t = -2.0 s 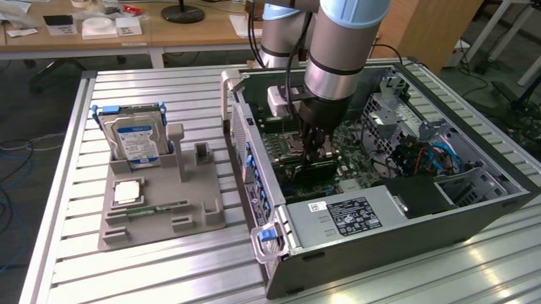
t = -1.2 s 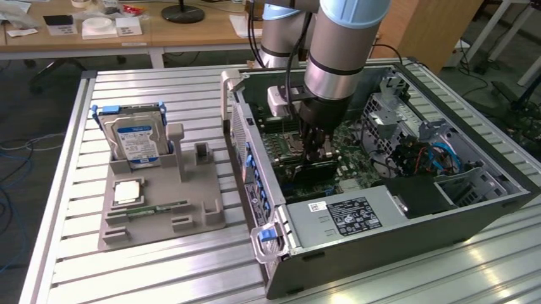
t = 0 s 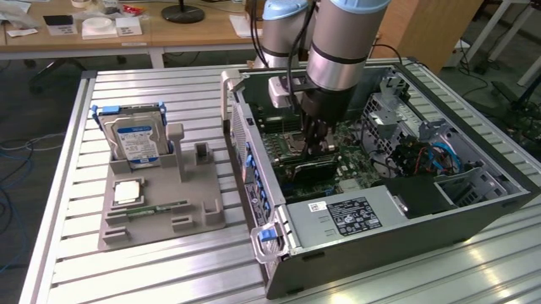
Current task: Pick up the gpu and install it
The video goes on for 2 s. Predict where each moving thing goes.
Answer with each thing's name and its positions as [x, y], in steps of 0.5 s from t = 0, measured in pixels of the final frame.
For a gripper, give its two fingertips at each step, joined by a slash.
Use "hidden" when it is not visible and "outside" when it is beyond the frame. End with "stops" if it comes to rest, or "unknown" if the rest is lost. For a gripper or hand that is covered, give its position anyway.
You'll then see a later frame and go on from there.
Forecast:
gripper: [308, 156]/[308, 156] [310, 150]/[310, 150] [312, 143]/[312, 144] stops

